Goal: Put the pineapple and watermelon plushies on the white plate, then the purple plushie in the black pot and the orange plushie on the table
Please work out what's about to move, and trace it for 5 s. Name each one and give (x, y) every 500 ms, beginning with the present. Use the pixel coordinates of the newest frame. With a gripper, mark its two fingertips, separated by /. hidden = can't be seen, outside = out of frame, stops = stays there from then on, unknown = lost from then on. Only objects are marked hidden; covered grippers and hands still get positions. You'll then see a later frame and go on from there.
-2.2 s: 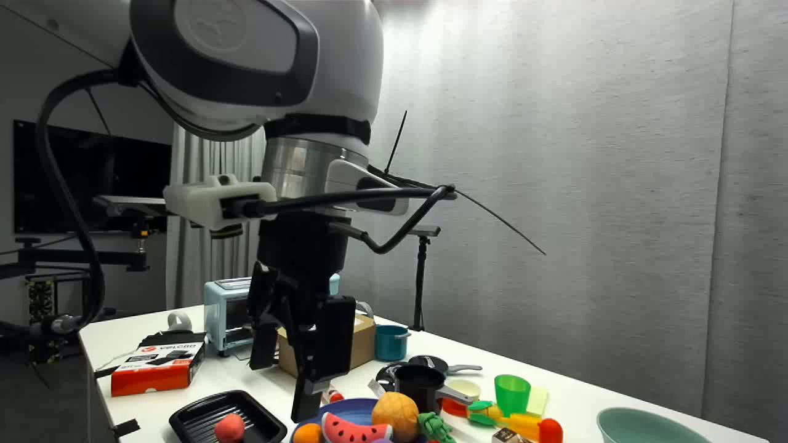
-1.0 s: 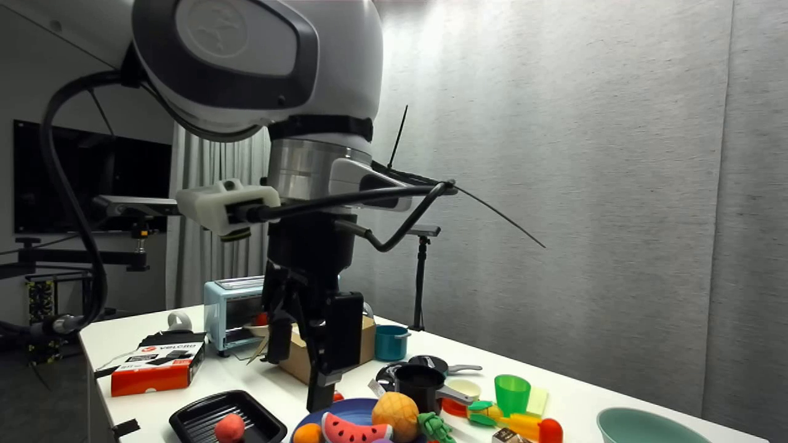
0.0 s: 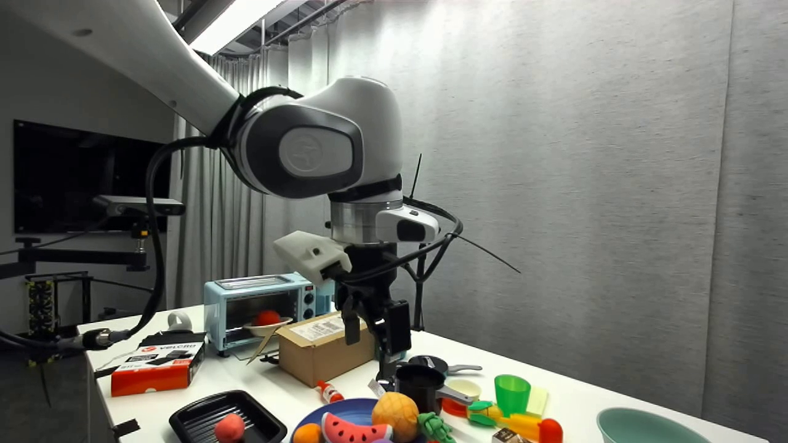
gripper: (387, 375)/(354, 345) (417, 358)/(383, 332) (416, 392)/(389, 366) (412, 416)/(389, 390) (407, 429)/(392, 409) (422, 402)/(416, 395) outside outside outside outside/(451, 437) (398, 416)/(379, 383)

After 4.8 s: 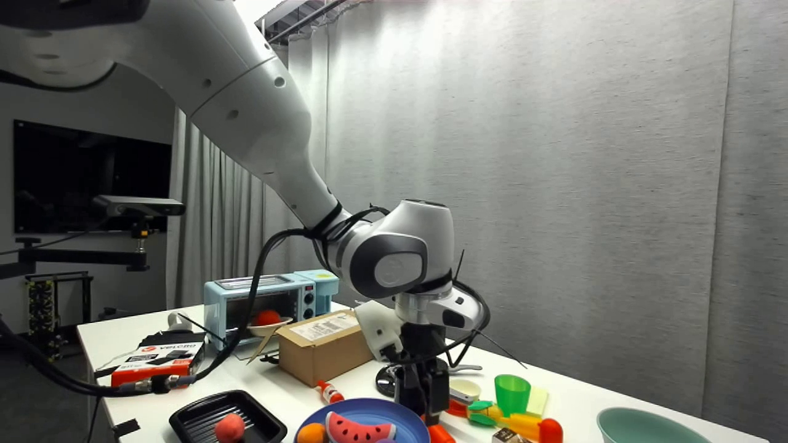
watermelon slice plushie: (357, 432) (357, 432) (357, 432) (360, 433) (379, 434) (412, 420) (444, 391) (484, 423) hidden hidden hidden
gripper: (430, 424)/(410, 389) (365, 432)/(345, 398) (356, 441)/(330, 412) outside/(334, 427) outside (400, 429)/(399, 428) (434, 387)/(433, 386) outside/(477, 441) outside outside outside

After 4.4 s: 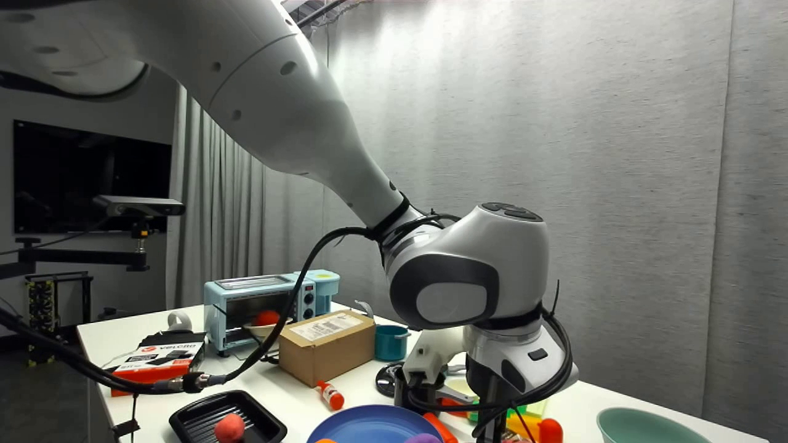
gripper: outside outside outside outside outside (446, 437)/(435, 395) outside/(388, 411) outside/(382, 421) outside outside outside

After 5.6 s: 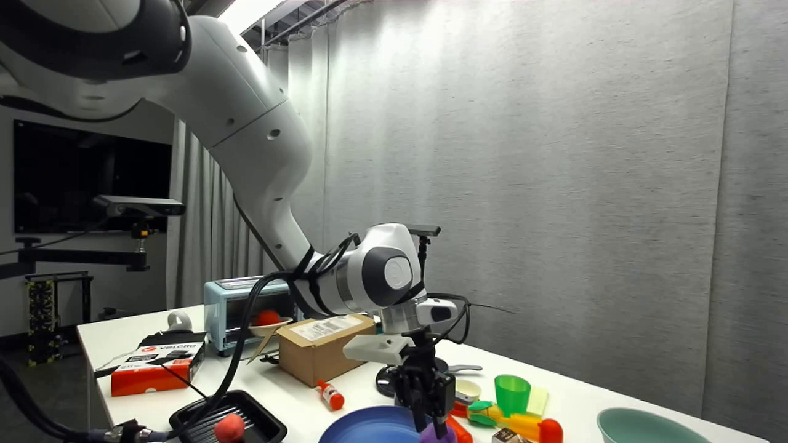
purple plushie: (437, 438) (435, 438) (434, 438) (436, 423) (438, 396) (437, 347) (423, 369) (425, 393) stops
gripper: (441, 435)/(423, 429) (451, 441)/(414, 429) outside/(419, 437) (447, 440)/(432, 435) (431, 387)/(427, 386) (434, 346)/(430, 345) (422, 366)/(416, 364) (418, 380)/(392, 371) (388, 416)/(346, 401) outside outside/(344, 442)

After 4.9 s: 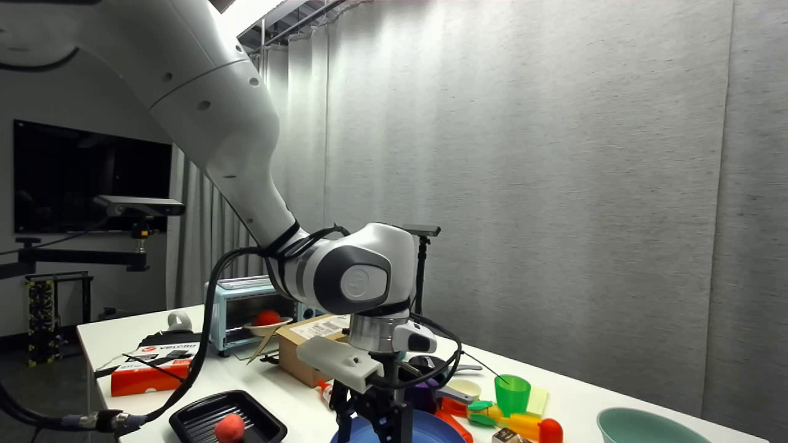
orange plushie: hidden hidden hidden hidden hidden hidden hidden hidden (315, 384) (293, 378) (278, 409)
blue plate: (398, 434) (398, 434) (398, 434) (402, 430) (407, 426) (414, 427) (410, 429) (403, 432) stops
gripper: outside outside outside outside/(341, 441) outside outside outside (340, 433)/(335, 431) (317, 398)/(312, 398) (295, 389)/(290, 386) (278, 427)/(273, 424)

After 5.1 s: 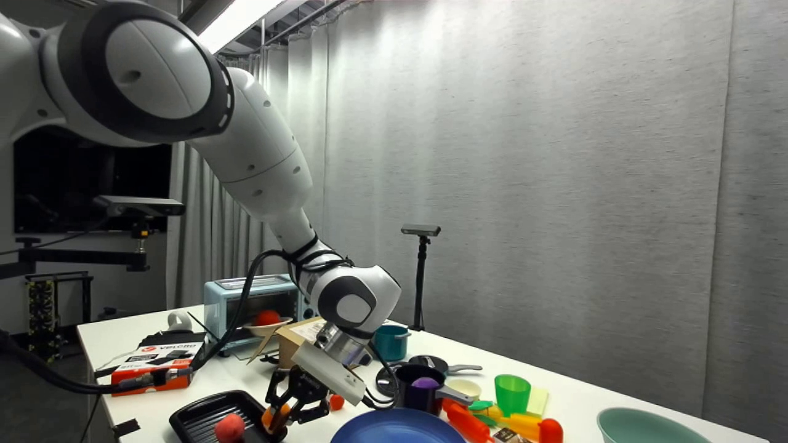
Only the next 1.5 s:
orange plushie: (275, 420) (270, 424) (264, 429) (260, 433)
gripper: (275, 432)/(270, 429) (270, 442)/(265, 439) (269, 441)/(261, 437) (305, 431)/(272, 416)

